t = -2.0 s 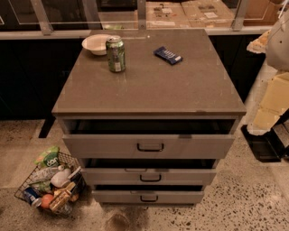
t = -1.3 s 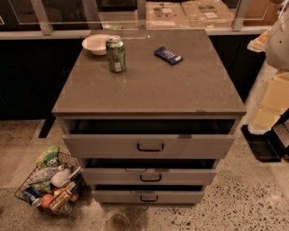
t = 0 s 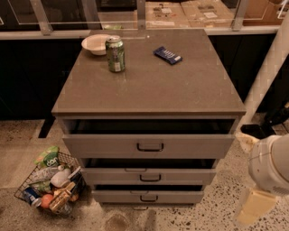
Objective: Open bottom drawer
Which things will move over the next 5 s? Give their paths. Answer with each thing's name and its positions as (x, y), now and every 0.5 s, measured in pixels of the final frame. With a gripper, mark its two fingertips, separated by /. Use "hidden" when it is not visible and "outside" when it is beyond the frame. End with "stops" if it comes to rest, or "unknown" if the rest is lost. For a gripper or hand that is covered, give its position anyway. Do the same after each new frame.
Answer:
white robot gripper with yellow fingers: (237, 135)/(240, 223) (235, 138)/(238, 225) (229, 134)/(231, 215) (214, 138)/(213, 209) (200, 153)/(202, 218) (186, 167)/(191, 229) (172, 178)/(179, 229) (170, 189)/(178, 229) (168, 197)/(176, 229) (160, 199)/(170, 229) (157, 199)/(168, 229)

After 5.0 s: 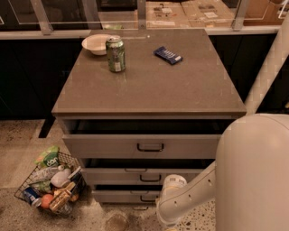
white robot gripper with yellow fingers: (157, 199)/(168, 229) (155, 195)/(164, 229) (152, 193)/(161, 229) (149, 193)/(159, 229) (148, 193)/(158, 229) (147, 193)/(158, 229) (145, 193)/(157, 229) (143, 193)/(154, 229) (144, 194)/(154, 229) stops

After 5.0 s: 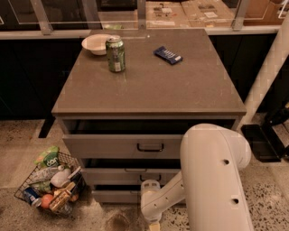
white robot gripper with yellow fingers: (145, 195)/(154, 229) (144, 194)/(153, 229) (144, 192)/(152, 229) (144, 192)/(151, 229) (144, 192)/(150, 229) stops

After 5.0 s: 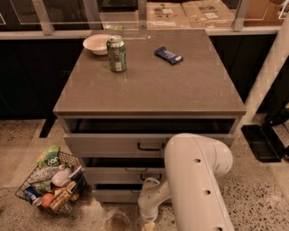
white robot gripper with yellow fingers: (144, 194)/(149, 229) (145, 201)/(147, 215) (145, 204)/(146, 208) (145, 204)/(146, 209) (145, 203)/(146, 210) (145, 196)/(149, 226) (144, 192)/(150, 229) stops

